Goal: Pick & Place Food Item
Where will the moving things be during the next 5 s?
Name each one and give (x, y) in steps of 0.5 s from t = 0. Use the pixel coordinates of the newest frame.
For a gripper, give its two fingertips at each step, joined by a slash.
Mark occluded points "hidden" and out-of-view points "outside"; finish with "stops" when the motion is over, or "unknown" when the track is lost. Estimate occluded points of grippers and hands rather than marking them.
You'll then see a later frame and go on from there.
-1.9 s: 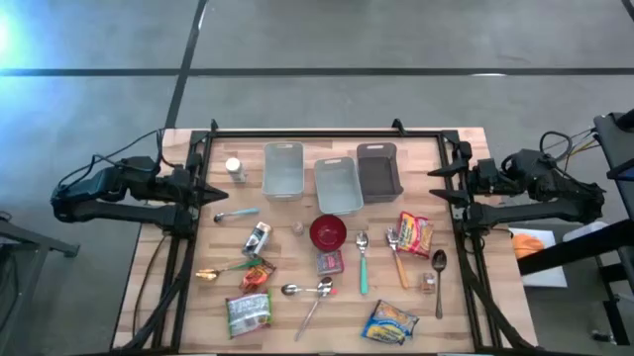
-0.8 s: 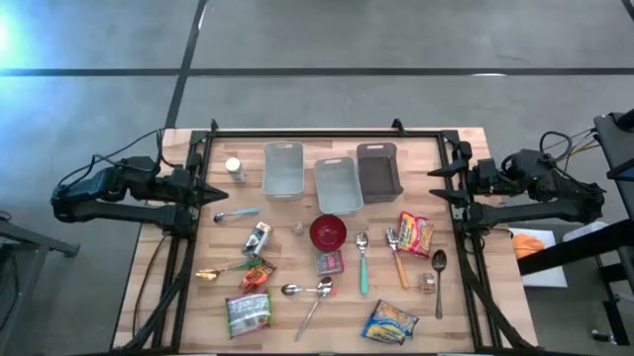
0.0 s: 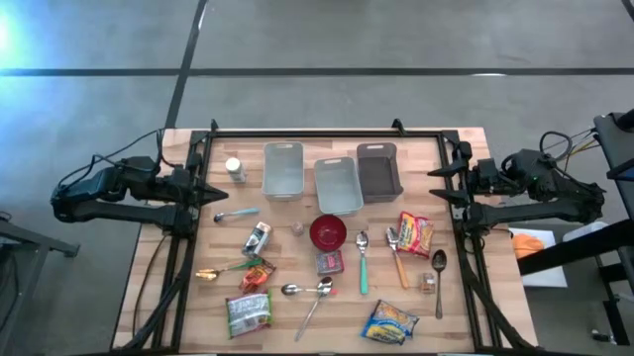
robot's left gripper: (230, 196)/(230, 196) (231, 187)/(231, 187) (234, 182)/(234, 182) (229, 166)/(229, 166) (243, 164)/(243, 164) (238, 156)/(238, 156) (230, 150)/(230, 150) (234, 157)/(234, 157) (231, 154)/(231, 154) (229, 164)/(235, 166) (222, 160)/(241, 165)
robot's right gripper: (427, 191)/(425, 176) (427, 191)/(425, 176) (427, 191)/(426, 175) (429, 185)/(427, 170) (428, 172)/(427, 161) (429, 177)/(426, 167) (426, 180)/(424, 169) stops

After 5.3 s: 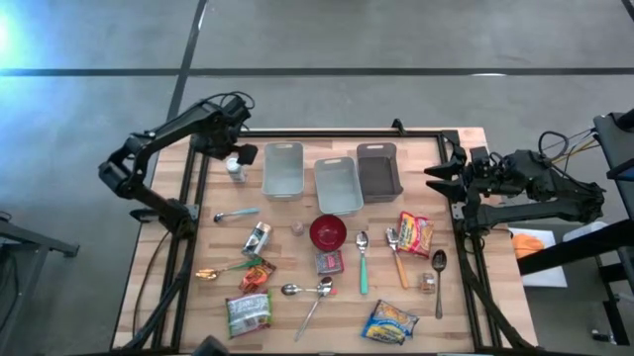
small white-capped bottle: (235, 169) (236, 169) (238, 168) (238, 169) (241, 163) (251, 148) (261, 141) (269, 146) (273, 152) (273, 156) (273, 157)
robot's left gripper: (223, 161)/(243, 166) (226, 169)/(241, 173) (231, 166)/(244, 169) (233, 166)/(243, 168) (230, 165)/(241, 167) (237, 150)/(246, 153) (250, 139)/(259, 145) (265, 144)/(273, 151) (269, 148)/(277, 155) (269, 148)/(276, 156) (266, 153)/(274, 160)

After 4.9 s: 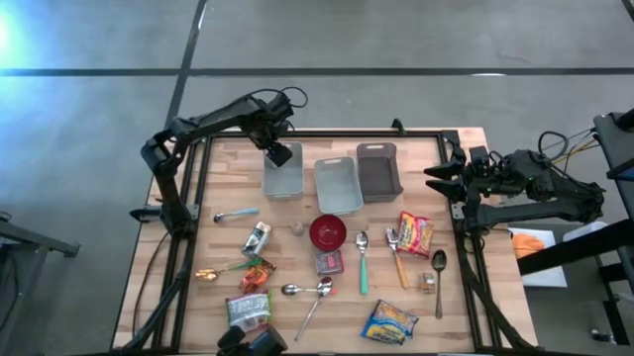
robot's left gripper: (267, 150)/(275, 157) (264, 154)/(275, 164) (262, 149)/(277, 162) (250, 160)/(261, 171) (234, 200)/(242, 211) (227, 212)/(237, 222) (235, 207)/(244, 217) (236, 208)/(246, 217) (237, 212)/(245, 220) (242, 218)/(242, 219) (241, 202)/(242, 203)
robot's right gripper: (424, 183)/(422, 173) (424, 183)/(422, 173) (424, 183)/(422, 173) (428, 177)/(425, 167) (431, 160)/(428, 150) (400, 170)/(401, 158) stops

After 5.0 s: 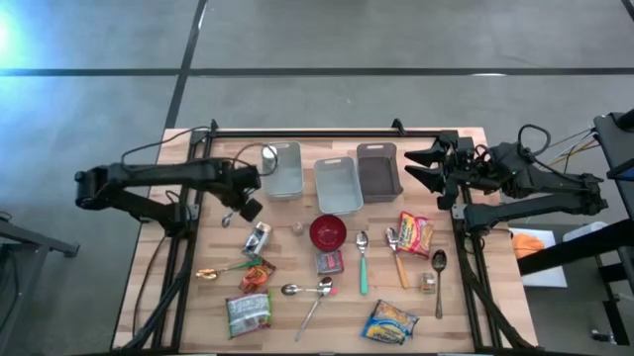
spoon with light blue handle: (238, 208) (276, 185) (311, 169) (327, 181) (334, 186) (335, 190) (334, 185) hidden hidden hidden hidden
robot's left gripper: (241, 202)/(242, 203) (272, 166)/(273, 167) (314, 165)/(313, 167) (333, 178)/(332, 179) (337, 188)/(336, 189) (339, 189)/(338, 190) (336, 186)/(335, 187) (329, 193)/(327, 194) stops
robot's right gripper: (404, 167)/(404, 155) (404, 167)/(404, 156) (404, 167)/(403, 156) (404, 168)/(403, 157) (402, 171)/(401, 159) (400, 173)/(398, 162) (395, 175)/(394, 164) stops

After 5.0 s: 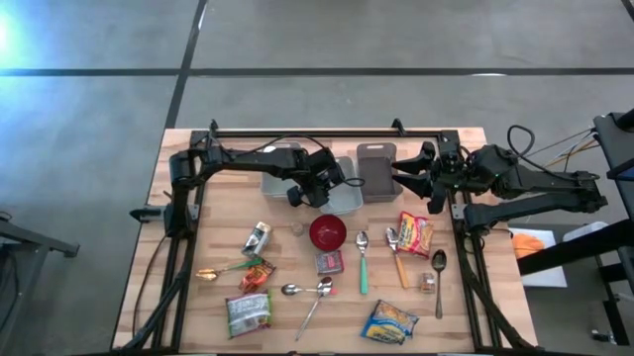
small white-capped bottle: (270, 158) (269, 160) (274, 195) (274, 193) (273, 191) (272, 188) hidden hidden hidden hidden (271, 186)
robot's left gripper: (327, 194)/(325, 195) (329, 193)/(327, 195) (333, 191)/(328, 196) (333, 188)/(328, 193) (333, 184)/(328, 190) (333, 182)/(329, 188) (315, 186)/(317, 194) (272, 211)/(278, 216) (247, 234)/(253, 239) (245, 242)/(259, 250) (246, 242)/(266, 252)
robot's right gripper: (392, 176)/(391, 166) (392, 178)/(391, 167) (392, 178)/(391, 167) (392, 178)/(391, 167) (392, 178)/(391, 167) (392, 178)/(391, 168) (384, 179)/(384, 169) (368, 164)/(370, 156) (367, 148)/(371, 139) stops

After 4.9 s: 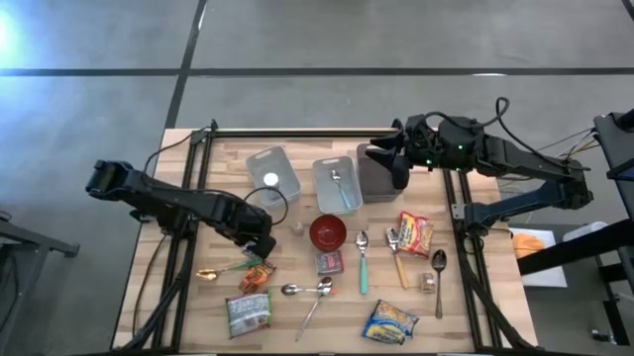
silver drink can: (258, 238) (258, 238) (258, 238) (258, 239) (258, 240) (258, 240) (259, 242) (268, 231) (286, 204) (291, 188) (297, 178)
robot's left gripper: (245, 241)/(265, 252) (247, 239)/(267, 249) (247, 239)/(267, 250) (250, 233)/(270, 243) (255, 221)/(274, 231) (256, 223)/(274, 235) (262, 227)/(273, 235) (270, 225)/(281, 232) (287, 179)/(297, 188) (288, 162)/(298, 173) (298, 156)/(304, 168)
robot's right gripper: (366, 152)/(370, 143) (366, 152)/(370, 143) (365, 153)/(369, 143) (365, 153)/(369, 143) (365, 155)/(369, 145) (365, 155)/(369, 145) (365, 155)/(369, 145) (365, 156)/(368, 146) (354, 171)/(357, 163) (318, 190)/(317, 184) (316, 194)/(314, 183)

